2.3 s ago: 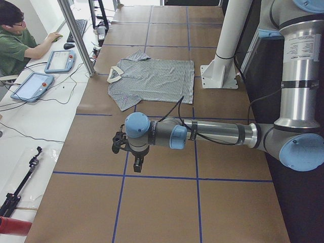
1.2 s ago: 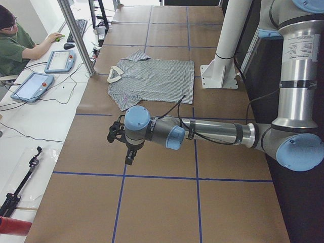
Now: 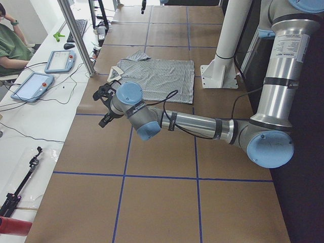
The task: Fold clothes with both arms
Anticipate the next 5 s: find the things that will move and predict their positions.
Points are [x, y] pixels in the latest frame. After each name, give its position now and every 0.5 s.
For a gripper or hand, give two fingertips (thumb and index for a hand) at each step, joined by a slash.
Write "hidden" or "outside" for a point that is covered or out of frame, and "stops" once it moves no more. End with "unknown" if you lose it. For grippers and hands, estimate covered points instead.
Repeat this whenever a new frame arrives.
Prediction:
robot's left gripper: [104, 123]/[117, 111] [110, 120]/[122, 109] [110, 120]/[123, 109] [110, 120]/[123, 109] [110, 120]/[123, 109] [110, 120]/[123, 109] [111, 121]/[124, 110] stops
robot's right gripper: [142, 15]/[142, 12] [137, 36]/[138, 33] [137, 48]/[138, 45] [138, 51]/[139, 48] [139, 52]/[140, 49] [139, 52]/[139, 51] [138, 51]/[138, 51] [135, 57]/[135, 57] [133, 64]/[133, 64] [133, 67]/[135, 63] [132, 55]/[134, 49]

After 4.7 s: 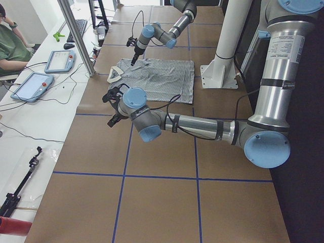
robot's left gripper: [112, 123]/[125, 111] [114, 118]/[123, 106] [117, 112]/[120, 102] [118, 112]/[120, 105] [121, 112]/[124, 106] [122, 112]/[124, 107] [122, 107]/[122, 107] [123, 93]/[123, 93] [130, 82]/[130, 82] [130, 84]/[131, 79] [138, 81]/[141, 72]
robot's right gripper: [132, 65]/[135, 60] [133, 47]/[134, 41] [139, 30]/[138, 26] [140, 28]/[139, 24] [140, 28]/[139, 24] [140, 28]/[139, 24] [140, 28]/[139, 24] [140, 28]/[139, 24] [140, 28]/[139, 24] [140, 28]/[139, 24] [151, 40]/[152, 36]

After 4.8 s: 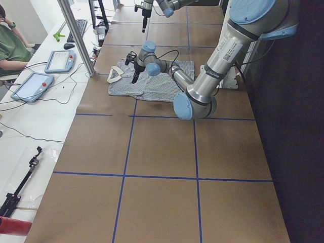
robot's left gripper: [133, 83]/[136, 74] [147, 83]/[151, 74] [170, 94]/[171, 83] [184, 102]/[184, 94] [188, 104]/[188, 98] [189, 104]/[189, 99] [190, 104]/[189, 101] [190, 102]/[190, 101] stops
robot's right gripper: [144, 34]/[144, 30] [167, 47]/[169, 43] [186, 54]/[187, 50] [188, 55]/[190, 51] [188, 55]/[190, 51] [188, 55]/[190, 51] [188, 55]/[190, 51] [189, 57]/[190, 53] [190, 62]/[191, 59] [191, 63]/[192, 60] [191, 63]/[192, 62]

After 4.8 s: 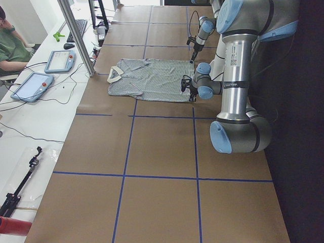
striped polo shirt: [152, 80] [156, 79] [161, 77] [165, 76] [162, 78] [158, 80] [156, 81] stops
robot's left gripper: [190, 101]/[190, 101] [190, 99]/[190, 99] [193, 88]/[193, 88] [205, 66]/[205, 66] [193, 67]/[193, 67] [170, 71]/[170, 71] [148, 80]/[148, 80] [137, 92]/[137, 92] [137, 99]/[137, 99] [138, 98]/[139, 96] [147, 95]/[151, 86]
robot's right gripper: [191, 63]/[192, 61] [191, 61]/[191, 61] [190, 53]/[190, 53] [197, 37]/[197, 37] [190, 37]/[190, 37] [166, 42]/[166, 42] [150, 50]/[150, 50] [144, 56]/[144, 56] [143, 58]/[143, 58] [142, 58]/[143, 56] [139, 53]/[141, 48]

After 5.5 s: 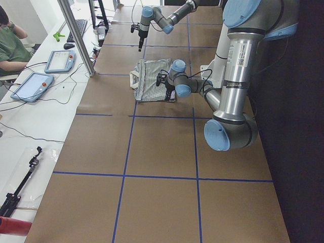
striped polo shirt: [154, 81] [154, 81] [153, 82] [151, 84] [147, 86] [140, 90] [135, 93] [132, 95] [132, 95] [132, 95] [134, 93]
person's hand with wristwatch: [5, 26]/[2, 24] [5, 26]/[2, 24] [9, 28]/[8, 27] [15, 32]/[17, 32] [20, 35]/[25, 36] [21, 35]/[27, 37] [23, 36]/[30, 37] [24, 36]/[32, 38] stops
robot's left gripper: [165, 101]/[167, 91] [173, 100]/[173, 96] [173, 99]/[173, 99] [169, 101]/[169, 101] [143, 108]/[143, 108] [111, 109]/[111, 109] [101, 113]/[101, 113] [95, 116]/[103, 109] stops
robot's right gripper: [140, 52]/[141, 46] [140, 52]/[141, 46] [140, 52]/[141, 46] [140, 52]/[141, 46] [140, 52]/[141, 46] [139, 51]/[141, 46] [139, 52]/[141, 46] [135, 58]/[138, 54] [131, 70]/[134, 68] [132, 76]/[136, 73] [133, 77]/[135, 75]

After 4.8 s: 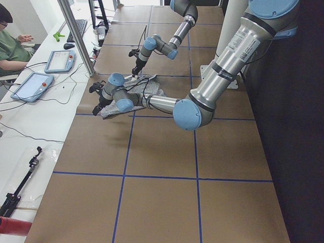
striped polo shirt: [132, 95] [137, 89] [142, 83] [147, 78] [148, 77] stops
person's hand with wristwatch: [25, 35]/[33, 37] [25, 35]/[33, 37] [25, 35]/[33, 37] [25, 35]/[32, 37] [26, 32]/[33, 33] [18, 27]/[22, 27] [8, 22]/[8, 20] [3, 19]/[1, 16] stops
robot's left gripper: [95, 115]/[104, 107] [96, 114]/[105, 107] [97, 114]/[105, 106] [97, 114]/[106, 106] [97, 113]/[106, 105] [97, 113]/[106, 105] [98, 113]/[106, 105] [101, 112]/[109, 104] stops
robot's right gripper: [133, 77]/[136, 75] [135, 74]/[135, 74] [146, 65]/[146, 65] [155, 62]/[155, 62] [156, 60]/[157, 59] [161, 62]/[163, 56] [171, 67]/[171, 60] [173, 67]/[172, 64] [173, 68]/[172, 65] [173, 68]/[172, 66] [171, 66]/[171, 66]

